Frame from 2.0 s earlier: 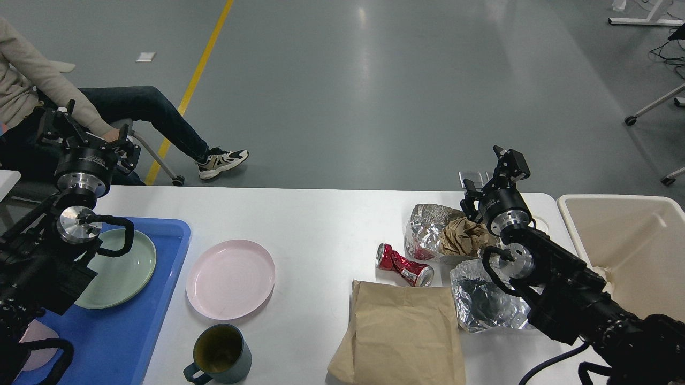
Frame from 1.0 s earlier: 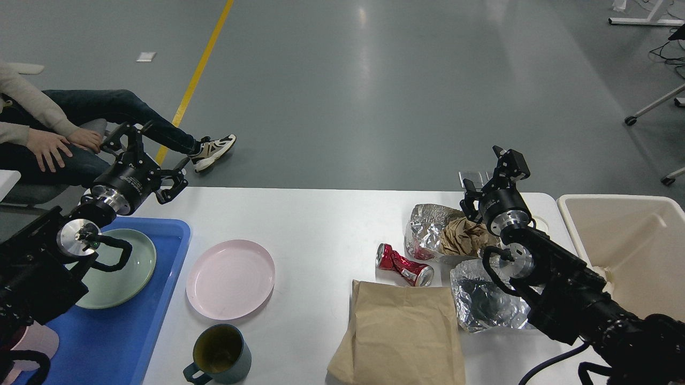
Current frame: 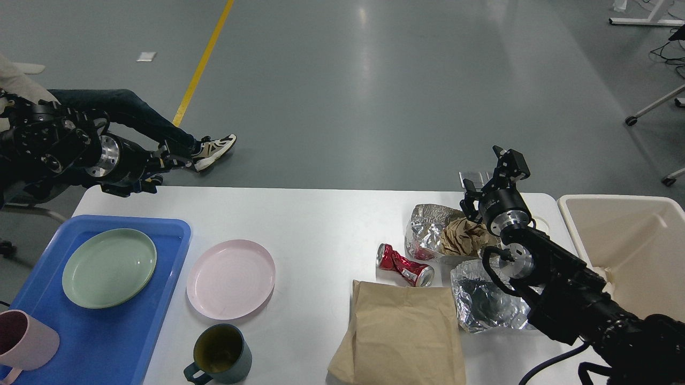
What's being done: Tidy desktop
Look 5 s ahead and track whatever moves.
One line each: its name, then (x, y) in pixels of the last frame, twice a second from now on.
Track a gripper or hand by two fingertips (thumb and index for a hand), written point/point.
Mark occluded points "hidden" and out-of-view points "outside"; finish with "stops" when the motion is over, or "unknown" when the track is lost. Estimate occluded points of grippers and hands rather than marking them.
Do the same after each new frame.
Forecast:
dark teal mug: (221, 354) (221, 354) (221, 354) (221, 354) (221, 354) (224, 349) (228, 342) (228, 308) (161, 271) (122, 298) (105, 327)
robot's left gripper: (194, 184)/(155, 200) (173, 226)/(124, 224) (191, 286)/(143, 278) (210, 325)/(164, 314) (201, 345)/(171, 337) (191, 350)/(180, 347) (194, 349)/(194, 349) (219, 303)/(219, 303) (128, 274)/(128, 274) (79, 301)/(79, 301) (75, 333)/(75, 333)

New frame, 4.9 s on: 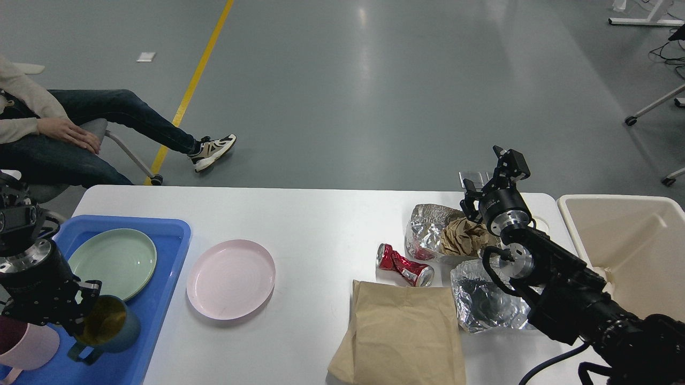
human hand on the left: (86, 133)/(100, 147) (86, 133)/(100, 147) (86, 133)/(100, 147) (86, 133)/(100, 147) (86, 133)/(100, 147) (83, 129)/(95, 140) (79, 126)/(88, 136) stops
robot's left gripper: (74, 334)/(74, 334) (76, 336)/(69, 338) (90, 334)/(50, 343) (81, 295)/(27, 304) (134, 263)/(83, 266) (218, 280)/(178, 282) (203, 300)/(162, 305) (208, 302)/(173, 308) (210, 305)/(177, 313) (204, 308)/(184, 312) (202, 312)/(192, 314)

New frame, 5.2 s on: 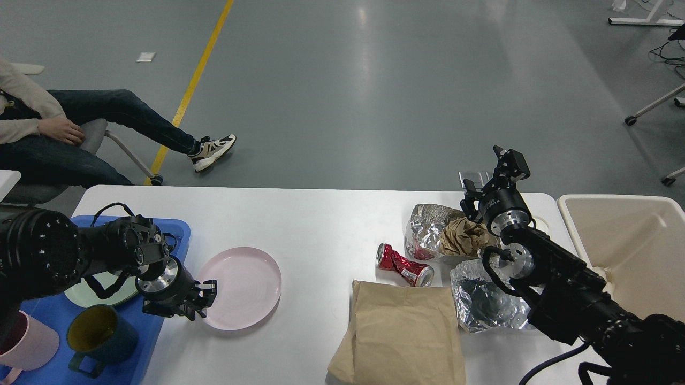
pink plate: (238, 288) (238, 312) (233, 291) (177, 232) (103, 222) (88, 239) (95, 250) (108, 266) stops
robot's left gripper: (200, 315)/(193, 317) (190, 322)/(190, 322) (185, 296)/(185, 296) (122, 241)/(122, 241) (42, 237)/(42, 237) (31, 255)/(31, 255) (43, 262)/(34, 266) (62, 232)/(14, 253) (109, 198)/(80, 231) (110, 127)/(139, 164) (77, 129)/(122, 152)

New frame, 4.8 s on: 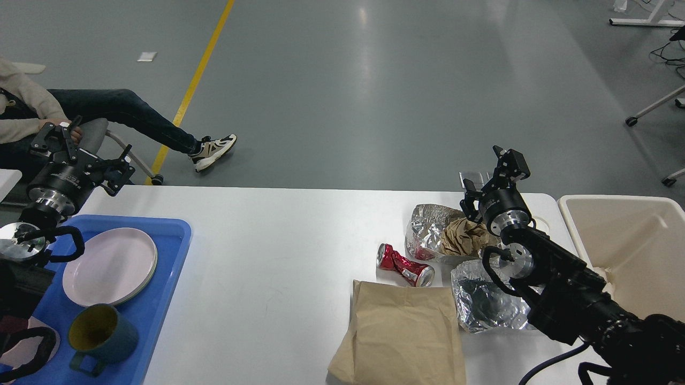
human hand on the left: (73, 125)/(80, 135) (73, 125)/(80, 135) (73, 125)/(80, 135) (73, 125)/(80, 135) (73, 125)/(80, 135) (73, 125)/(80, 135) (60, 108)/(68, 115) outside (15, 150)/(9, 158) outside outside
robot's left gripper: (86, 120)/(131, 146) (66, 142)/(112, 162) (70, 120)/(116, 142) (97, 148)/(139, 169) (107, 162)/(150, 180) (82, 164)/(131, 176) stops
robot's right gripper: (495, 146)/(468, 176) (495, 146)/(468, 176) (495, 146)/(468, 176) (495, 146)/(468, 176) (495, 146)/(468, 176) (495, 146)/(468, 176) (495, 146)/(468, 176) (494, 133)/(467, 164) (558, 88)/(525, 122) (598, 86)/(562, 121) (560, 88)/(534, 125)

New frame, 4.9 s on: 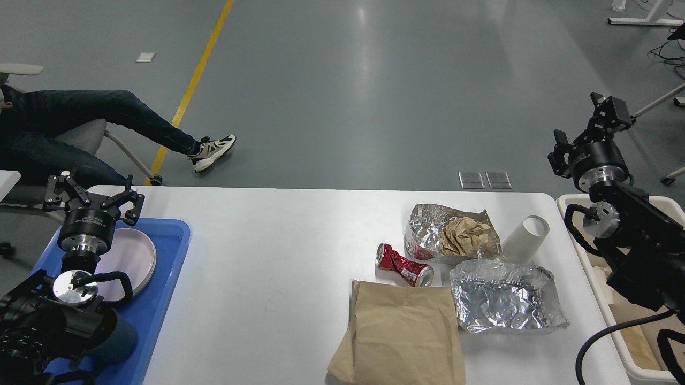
robot's right gripper: (589, 92)/(556, 126) (475, 115)/(492, 146) (459, 160)/(500, 169) (416, 182)/(460, 183) (424, 232)/(465, 226) (415, 246)/(452, 233) (406, 252)/(441, 237) (409, 252)/(443, 237) (413, 251)/(439, 241) (419, 247)/(437, 241) (422, 246)/(431, 242)

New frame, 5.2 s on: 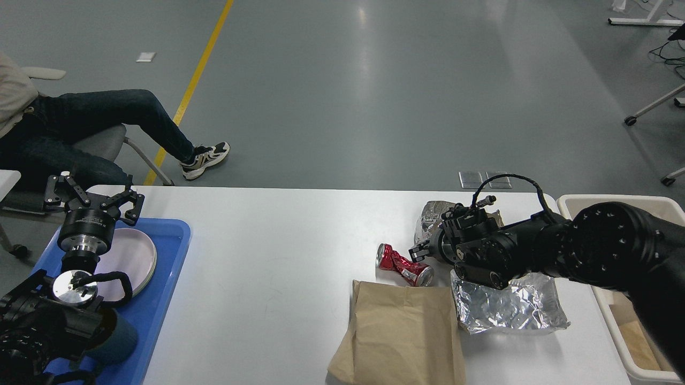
crumpled foil container: (460, 231) (469, 227) (461, 196) (532, 166) (613, 200) (645, 287) (645, 326) stops
crumpled brown paper: hidden hidden hidden (573, 163) (626, 208) (634, 286) (619, 317) stops
empty foil tray: (508, 301) (513, 316) stops
robot's right gripper: (424, 243)/(426, 242) (422, 233)/(422, 233) (411, 199)/(411, 199) (468, 145)/(468, 145) (583, 187)/(585, 187) (604, 235)/(656, 237) (543, 174)/(592, 168) (481, 209)/(528, 192) (460, 240)/(505, 226) (425, 267)/(468, 250) (412, 292)/(452, 277)

